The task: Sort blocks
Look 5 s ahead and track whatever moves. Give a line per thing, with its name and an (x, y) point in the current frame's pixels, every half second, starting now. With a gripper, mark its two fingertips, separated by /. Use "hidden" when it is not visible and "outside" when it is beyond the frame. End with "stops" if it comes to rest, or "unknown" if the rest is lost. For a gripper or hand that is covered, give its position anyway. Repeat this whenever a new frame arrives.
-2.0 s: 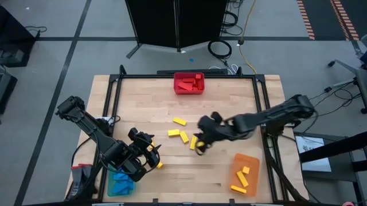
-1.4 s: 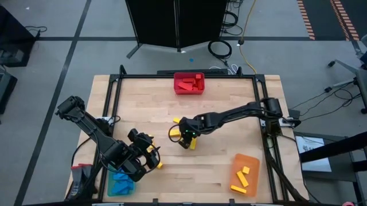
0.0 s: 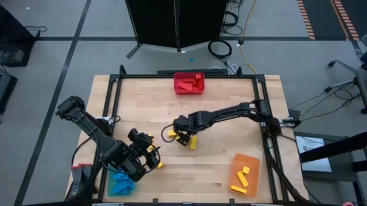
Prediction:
robot's right gripper: (183, 135)/(190, 127) (182, 138)/(189, 131) (179, 138)/(186, 131) (183, 142)/(189, 136) (190, 138)/(193, 135) (214, 136)/(216, 132) (245, 158)/(248, 154) (248, 164)/(251, 161) (250, 165)/(254, 159) (243, 165)/(248, 155) (209, 144)/(208, 132)

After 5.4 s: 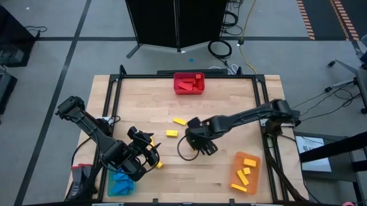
robot's right gripper: (200, 144)/(194, 135) (197, 148)/(192, 141) (198, 143)/(197, 140) (212, 143)/(211, 140) (244, 158)/(245, 155) (238, 171)/(241, 170) (240, 168)/(243, 167) (234, 167)/(239, 165) (198, 131)/(202, 125) (177, 128)/(177, 120) (169, 139)/(169, 129)

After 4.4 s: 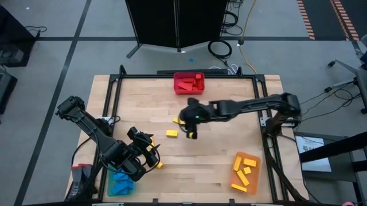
thick yellow block: (171, 133) (171, 133) hidden hidden (225, 141) (237, 166) (244, 176) stops
robot's right gripper: (180, 125)/(180, 117) (168, 137)/(168, 126) (174, 137)/(175, 132) (182, 131)/(183, 127) (234, 139)/(236, 134) (236, 173)/(238, 168) (247, 183)/(249, 180) (243, 179)/(245, 176) (242, 180)/(246, 175) (242, 178)/(247, 167) (212, 131)/(217, 120)

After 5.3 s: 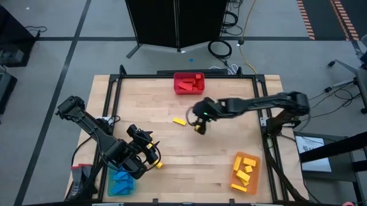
long yellow block: (179, 121) (179, 121) (180, 121) hidden hidden (243, 160) (247, 165) (246, 168) hidden hidden (242, 168)
robot's left gripper: (153, 132)/(159, 141) (152, 132)/(159, 141) (152, 132)/(159, 141) (152, 132)/(159, 141) (152, 132)/(159, 141) (152, 132)/(159, 141) (152, 133)/(159, 142) (160, 140)/(164, 151) (159, 143)/(163, 154) (144, 142)/(147, 155) (134, 136)/(136, 149)
robot's right gripper: (193, 124)/(196, 114) (177, 124)/(179, 113) (182, 123)/(183, 118) (185, 123)/(186, 120) (221, 134)/(222, 131) (245, 159)/(247, 156) (254, 170)/(255, 167) (255, 174)/(258, 167) (233, 168)/(237, 158) (175, 149)/(177, 141) (160, 161)/(161, 153)

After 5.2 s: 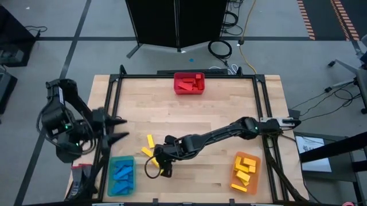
yellow cylinder block: (157, 163) hidden hidden hidden hidden hidden hidden hidden hidden hidden (248, 166)
robot's left gripper: (129, 124)/(131, 135) (121, 110)/(122, 120) (122, 113)/(123, 123) (123, 114)/(124, 124) (123, 114)/(125, 125) (123, 115)/(125, 125) (124, 112)/(126, 123) stops
robot's right gripper: (159, 163)/(161, 154) (153, 166)/(155, 155) (154, 168)/(158, 159) (162, 160)/(163, 156) (193, 154)/(194, 149) (238, 172)/(241, 167) (254, 169)/(258, 167) (252, 162)/(256, 159) (247, 168)/(256, 162) (209, 150)/(216, 144) (160, 138)/(163, 133)

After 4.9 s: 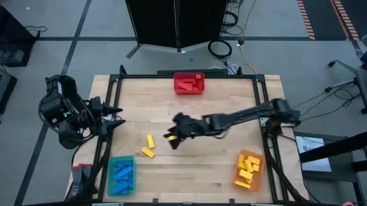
long yellow block: (150, 141) (150, 141) hidden hidden hidden hidden hidden (184, 145) (184, 145) (185, 145) (188, 146)
robot's right gripper: (165, 136)/(169, 131) (150, 143)/(153, 138) (142, 140)/(145, 135) (147, 143)/(149, 139) (168, 143)/(170, 139) (182, 145)/(183, 140) (184, 145)/(187, 139) (182, 144)/(190, 136) (179, 148)/(187, 141) (181, 148)/(187, 142) (189, 147)/(191, 145)

